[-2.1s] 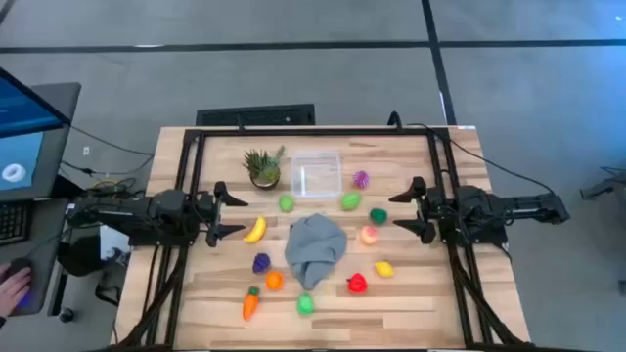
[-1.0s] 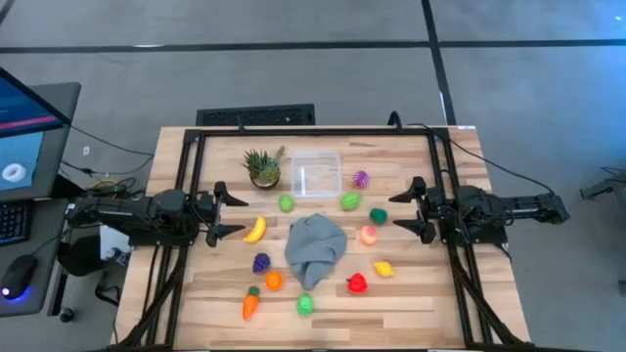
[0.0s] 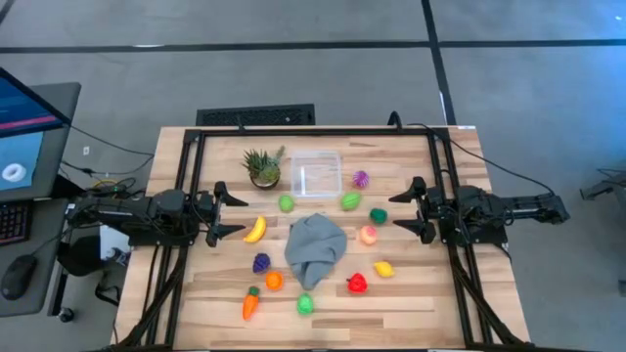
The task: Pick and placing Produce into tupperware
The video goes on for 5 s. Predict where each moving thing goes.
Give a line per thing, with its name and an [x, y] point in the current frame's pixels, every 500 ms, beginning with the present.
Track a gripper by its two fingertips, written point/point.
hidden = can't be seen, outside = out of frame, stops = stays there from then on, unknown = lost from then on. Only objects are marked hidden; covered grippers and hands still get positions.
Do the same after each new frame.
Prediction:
robot's left gripper: [249, 206]/[246, 226] [249, 206]/[246, 226] [248, 204]/[244, 215] [245, 189]/[242, 191] [244, 188]/[246, 192] [243, 187]/[246, 191] [241, 184]/[244, 188] [247, 195]/[247, 202] [248, 225]/[241, 231] [243, 240]/[244, 256] [231, 268]/[241, 278]
robot's right gripper: [393, 222]/[389, 199] [393, 222]/[389, 199] [393, 222]/[389, 199] [395, 218]/[389, 201] [396, 199]/[390, 196] [395, 186]/[393, 184] [396, 183]/[395, 180] [394, 191]/[392, 186] [390, 190]/[388, 183] [381, 189]/[382, 178] [381, 194]/[381, 182]

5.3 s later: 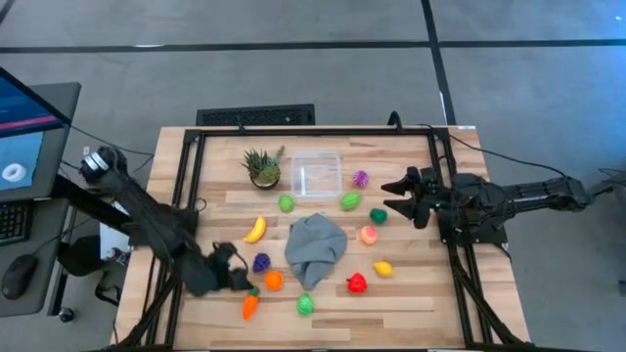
robot's left gripper: [242, 288]/[255, 290] [239, 297]/[255, 304] [237, 292]/[254, 298] [243, 294]/[259, 302] [244, 295]/[260, 302] [250, 301]/[265, 309] [247, 304]/[261, 315] [249, 301]/[262, 311] [253, 301]/[262, 308] [254, 301]/[264, 308] [258, 294]/[268, 301]
robot's right gripper: [386, 204]/[382, 188] [413, 202]/[403, 185] [413, 204]/[402, 188] stops

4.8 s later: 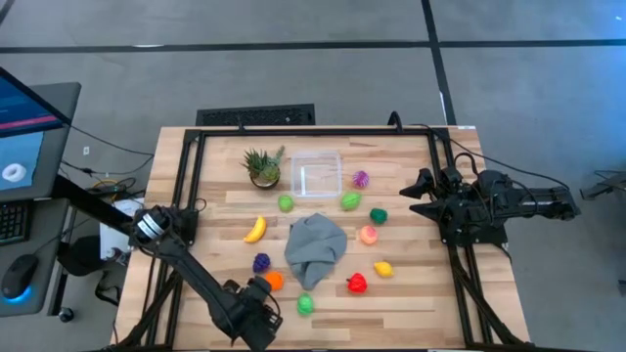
orange toy carrot: hidden [269, 286] [272, 270] [274, 250] [289, 243] [312, 245] [335, 247] [340, 223] [342, 205] [320, 194] [281, 181]
robot's left gripper: [254, 301]/[264, 308] [267, 280]/[278, 287] [268, 259]/[279, 267] [273, 241]/[284, 250] [283, 230]/[293, 240] [309, 234]/[317, 246] [340, 236]/[345, 250] [337, 212]/[341, 226] [346, 198]/[348, 211] [323, 184]/[325, 198] [283, 175]/[287, 186]
robot's right gripper: [410, 207]/[400, 192] [411, 208]/[400, 193] [413, 216]/[401, 201] [413, 215]/[401, 200] [412, 214]/[401, 199] [412, 214]/[400, 199] [415, 220]/[401, 205] [416, 228]/[402, 214] [417, 229]/[403, 216] [411, 215]/[400, 203] [406, 197]/[399, 186]

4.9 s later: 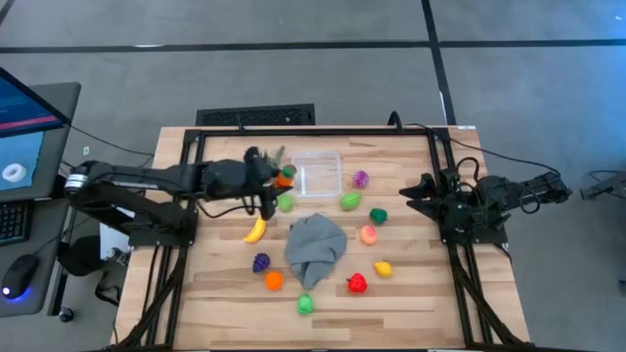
orange toy carrot: [283, 181] [285, 180] [302, 174] [317, 167] [314, 167] [312, 167] [312, 167] hidden [312, 166] stops
robot's left gripper: [287, 174]/[291, 186] [289, 176]/[295, 186] [305, 167]/[312, 174] [317, 166]/[324, 173] [312, 165]/[319, 172] [309, 163]/[315, 170] [309, 162]/[315, 171] [320, 158]/[325, 167] [300, 172]/[303, 183] [270, 191]/[275, 202] [241, 203]/[250, 209]
robot's right gripper: [407, 202]/[399, 190] [403, 187]/[399, 177] [394, 190]/[392, 180] [393, 191]/[392, 180] [393, 191]/[392, 180] [393, 191]/[392, 180] [393, 191]/[392, 180] [393, 192]/[391, 182] [392, 195]/[391, 184] [392, 200]/[390, 189] [391, 195]/[390, 184]

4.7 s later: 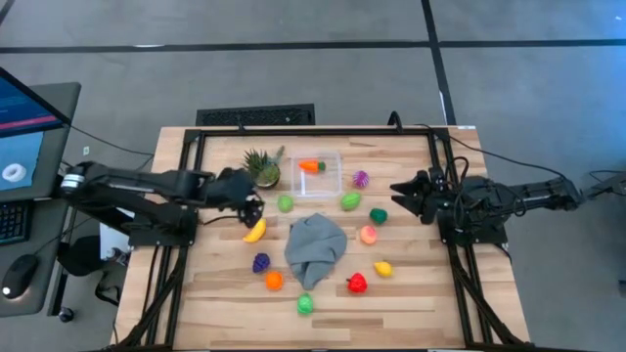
robot's left gripper: [256, 193]/[263, 202] [242, 208]/[251, 214] [248, 220]/[257, 226] [253, 224]/[262, 231] [252, 222]/[263, 231] [247, 225]/[261, 234] [254, 228]/[267, 237] [253, 228]/[266, 237] stops

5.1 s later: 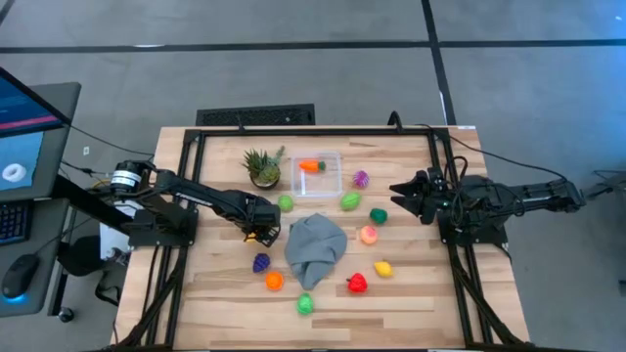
yellow toy banana: [256, 231] [256, 230] [255, 229] [258, 223] [262, 214] [268, 200] [274, 190] [279, 183] [288, 178] [302, 177] [306, 168]
robot's left gripper: [254, 228]/[263, 235] [254, 227]/[262, 233] [255, 228]/[261, 233] [255, 228]/[262, 233] [260, 220]/[266, 224] [270, 197]/[276, 202] [278, 188]/[283, 193] [282, 180]/[287, 186] [288, 175]/[293, 181] [308, 175]/[313, 181] [308, 164]/[313, 169]

